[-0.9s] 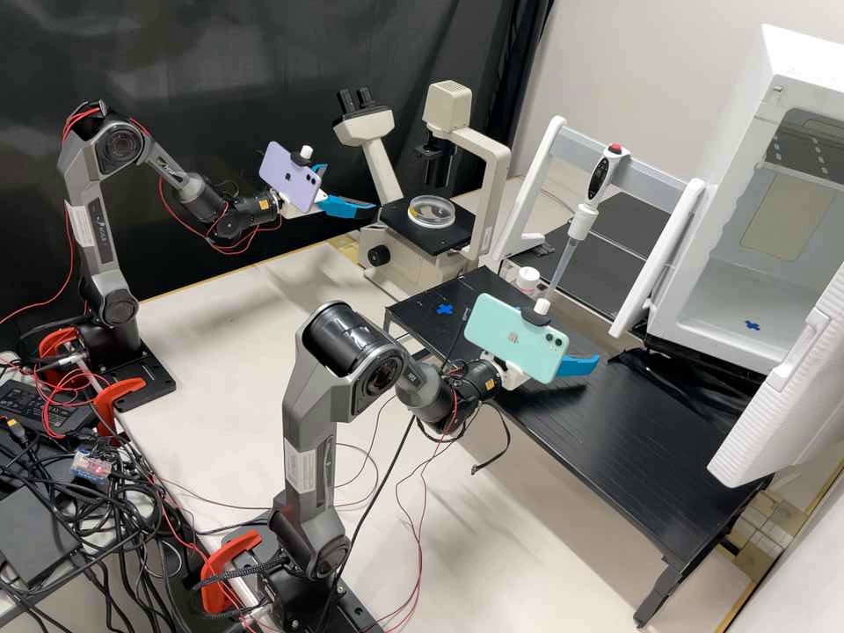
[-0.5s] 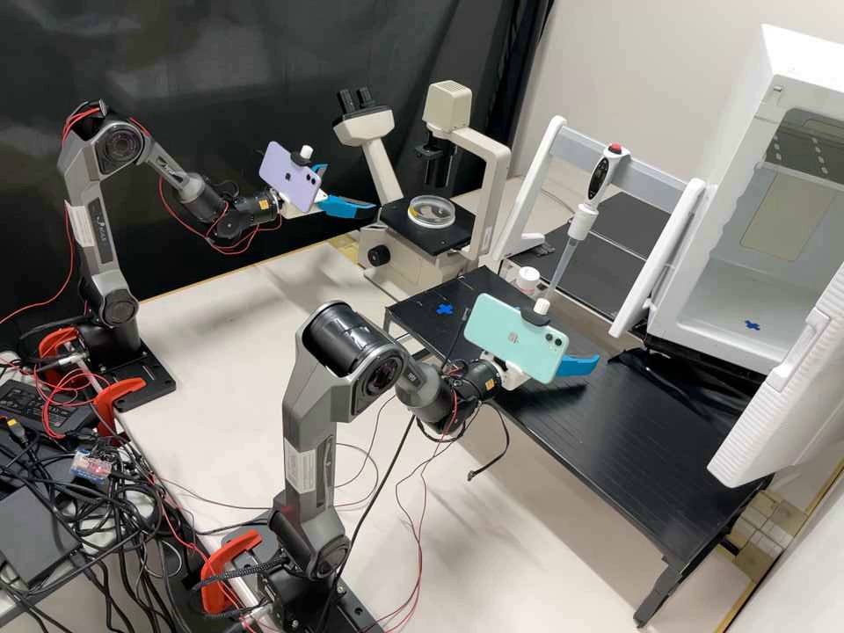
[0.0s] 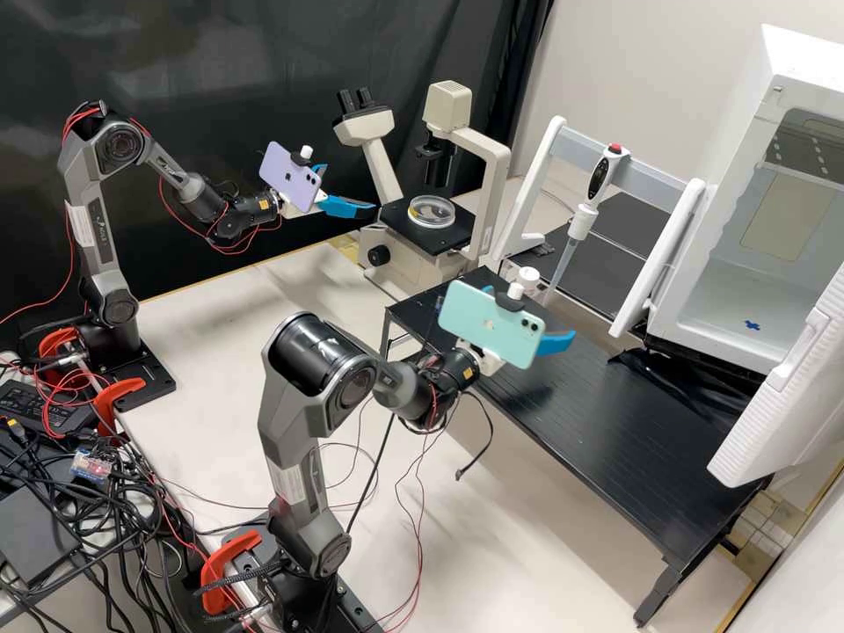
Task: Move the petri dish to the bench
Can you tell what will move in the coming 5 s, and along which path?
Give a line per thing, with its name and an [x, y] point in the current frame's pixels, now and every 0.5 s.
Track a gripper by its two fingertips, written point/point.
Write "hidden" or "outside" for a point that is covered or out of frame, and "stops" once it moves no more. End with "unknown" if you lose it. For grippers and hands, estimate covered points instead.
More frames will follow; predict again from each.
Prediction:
robot's right gripper: [581, 343]/[509, 299] [492, 252]/[413, 238] [462, 217]/[387, 212] [459, 207]/[389, 196] [466, 221]/[400, 203] [454, 226]/[413, 214] [448, 231]/[406, 219] [446, 232]/[405, 220] [446, 235]/[404, 223] [442, 241]/[400, 229] [442, 240]/[397, 227]

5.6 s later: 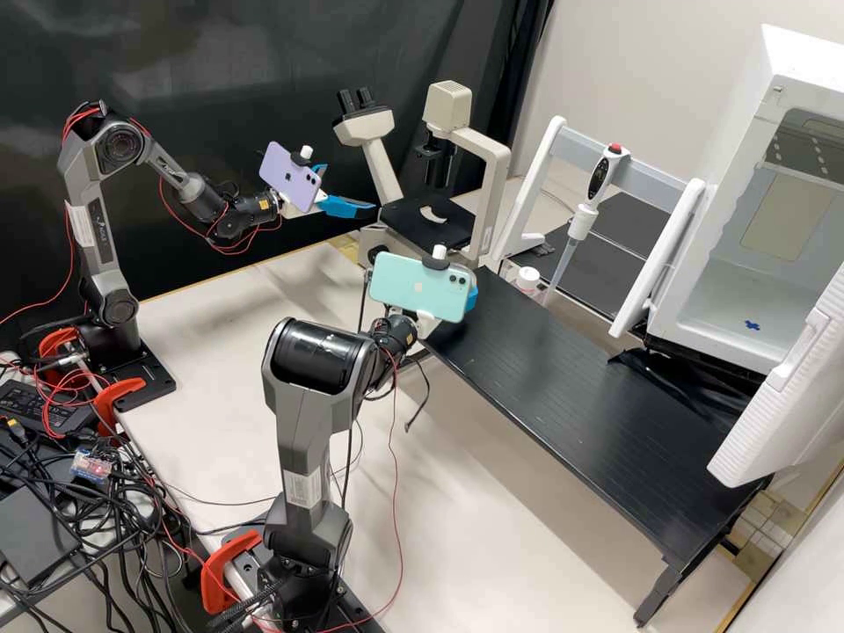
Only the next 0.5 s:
robot's right gripper: [474, 285]/[427, 269] [476, 316]/[427, 299]

